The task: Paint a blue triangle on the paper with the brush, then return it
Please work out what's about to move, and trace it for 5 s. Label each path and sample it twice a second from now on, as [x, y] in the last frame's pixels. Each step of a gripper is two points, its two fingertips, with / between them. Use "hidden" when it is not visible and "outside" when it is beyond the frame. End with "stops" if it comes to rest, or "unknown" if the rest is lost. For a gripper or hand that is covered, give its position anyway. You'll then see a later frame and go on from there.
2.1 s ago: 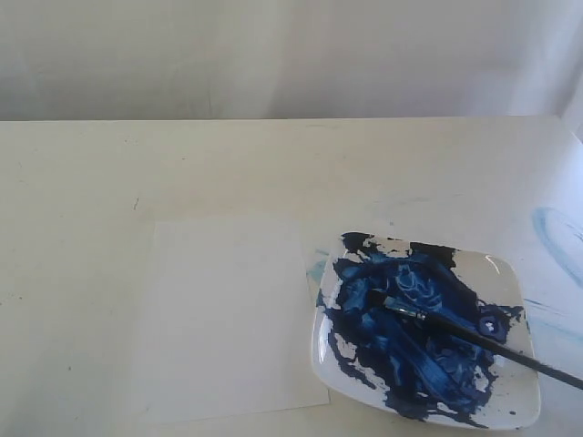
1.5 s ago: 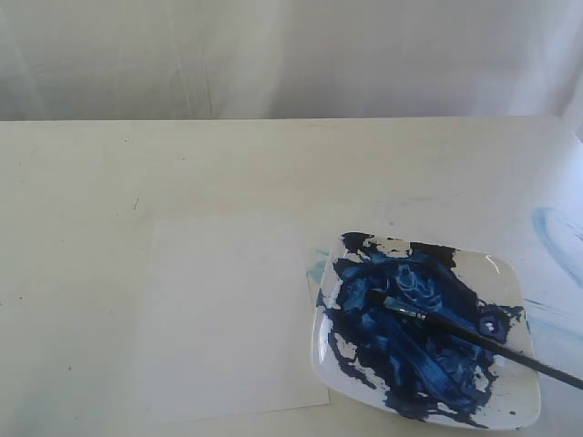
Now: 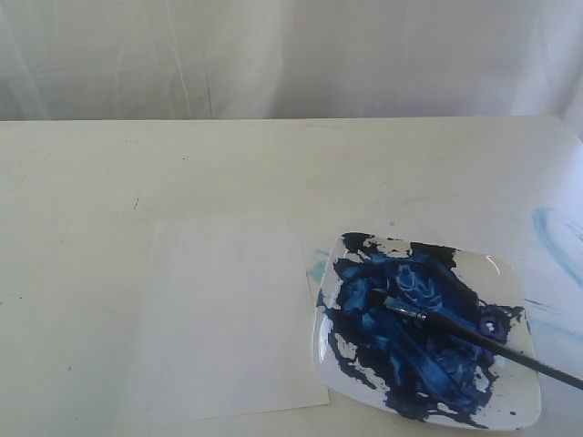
left gripper: outside outside [34, 224]/[32, 200] [89, 301]/[96, 283] [136, 368]/[148, 354] [141, 385]/[154, 372] [140, 393]/[152, 379] [141, 394]/[154, 380] [143, 393]/[156, 379] stops
right gripper: outside outside outside [566, 351]/[571, 299] [550, 341]/[547, 272] [554, 340]/[541, 248] [555, 358]/[549, 262] [551, 375]/[551, 293] [553, 388]/[552, 324] [551, 397]/[554, 344] [551, 395]/[559, 344]

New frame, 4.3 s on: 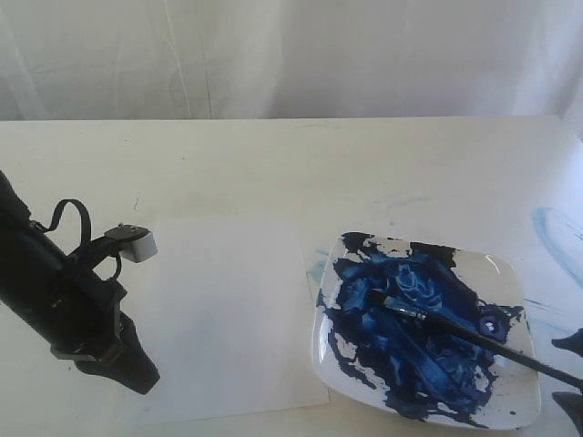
black paintbrush: [481, 341] [481, 341] [481, 341] [483, 337] [483, 337] [485, 334] [495, 297] [511, 172] [516, 131] [516, 155] [497, 179]
right gripper: [554, 395]/[553, 342] [547, 400]/[555, 348] [556, 387]/[566, 340] [553, 378]/[562, 338] [551, 379]/[560, 342] [553, 370]/[559, 346] [558, 351]/[562, 337] outside [567, 101]/[570, 77] [524, 111]/[528, 96] [491, 152]/[493, 140]

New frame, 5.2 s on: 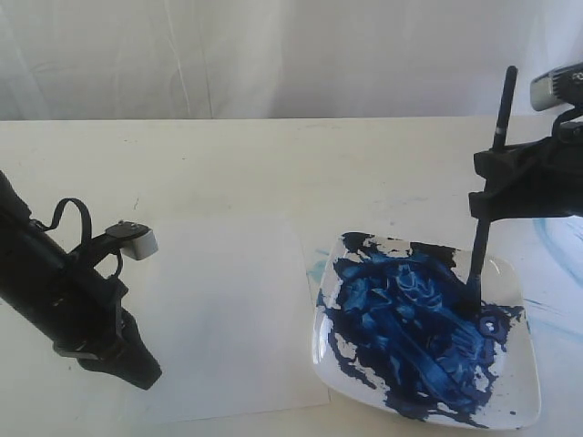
black paintbrush: [489, 189] [488, 174] [486, 159] [497, 148] [487, 122] [422, 116] [365, 121] [319, 128] [274, 135] [275, 137] [259, 149]
left gripper: [147, 388]/[160, 373] [147, 388]/[160, 373] [147, 388]/[160, 373] [147, 387]/[160, 373] [133, 392]/[147, 378] [134, 397]/[147, 384] [137, 401]/[150, 387] stops
right gripper: [477, 168]/[479, 157] [476, 155]/[479, 144] [475, 141]/[479, 130] [485, 131]/[488, 119] [476, 103]/[481, 89] [414, 96]/[421, 78] [356, 107]/[363, 89] [310, 113]/[316, 98] [266, 118]/[271, 105] [266, 119]/[271, 106] [251, 130]/[255, 117]

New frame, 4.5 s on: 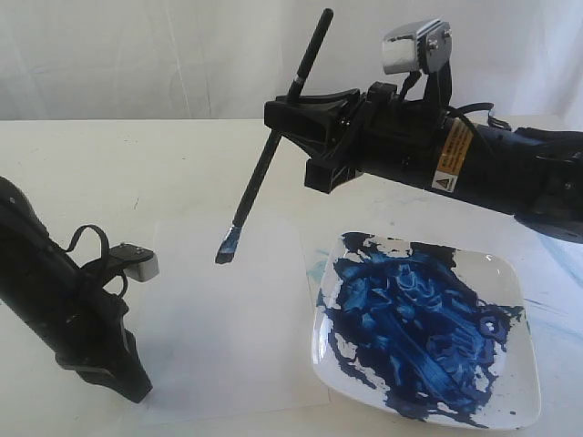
black paintbrush: [275, 137] [259, 149] [242, 161] [250, 155] [248, 156] [249, 159] [257, 162] [272, 159] [291, 149] [276, 150] [228, 159]
right gripper: [266, 119]/[271, 106] [251, 130]/[255, 117] [236, 140]/[240, 128] [246, 131]/[249, 119] [246, 130]/[250, 119] [248, 133]/[252, 121] [255, 139]/[259, 128] [268, 139]/[273, 127] [288, 130]/[292, 118] [270, 130]/[274, 118] [218, 136]/[222, 123]

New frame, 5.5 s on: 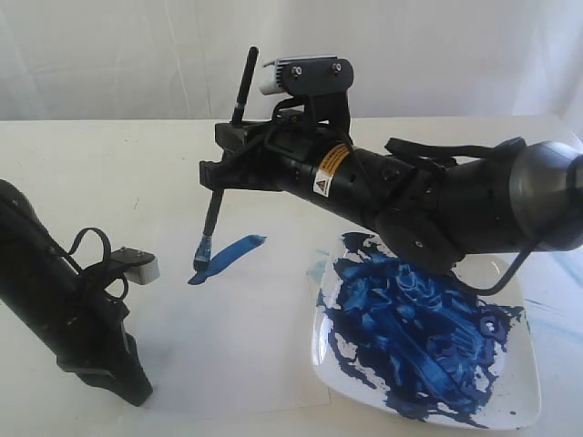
black paintbrush: [227, 159] [227, 166] [229, 177] [242, 175] [259, 176] [278, 175] [293, 164] [308, 140] [305, 134] [310, 146] [318, 153]
right gripper: [217, 139]/[222, 127] [217, 147]/[222, 135] [218, 159]/[224, 147] [229, 164]/[237, 151] [246, 168]/[254, 156] [264, 173]/[273, 162] [278, 166]/[288, 154] [291, 141]/[302, 130] [286, 137]/[298, 126] [288, 153]/[301, 143] [299, 159]/[312, 148]

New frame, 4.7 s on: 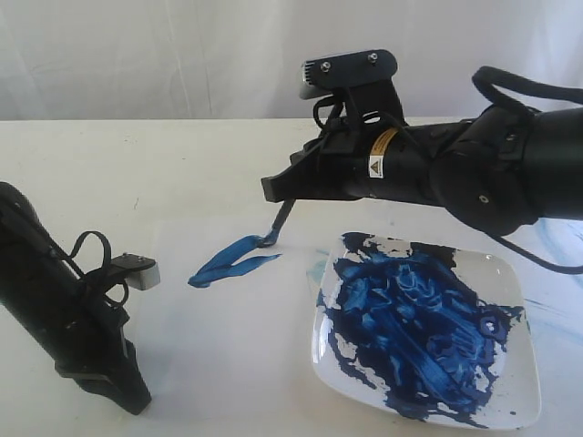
black paintbrush: [314, 153] [320, 153] [323, 153] [326, 154] [327, 154] [326, 154] [307, 152] [289, 151] [275, 153] [276, 166] [277, 172]
right gripper: [291, 162]/[304, 151] [302, 158]/[316, 146] [305, 157]/[318, 145] [307, 156]/[321, 144] [309, 156]/[322, 144] [307, 156]/[321, 144] [287, 156]/[302, 144] [267, 156]/[282, 145] [249, 159]/[265, 148] [251, 172]/[267, 159] [254, 178]/[270, 165]

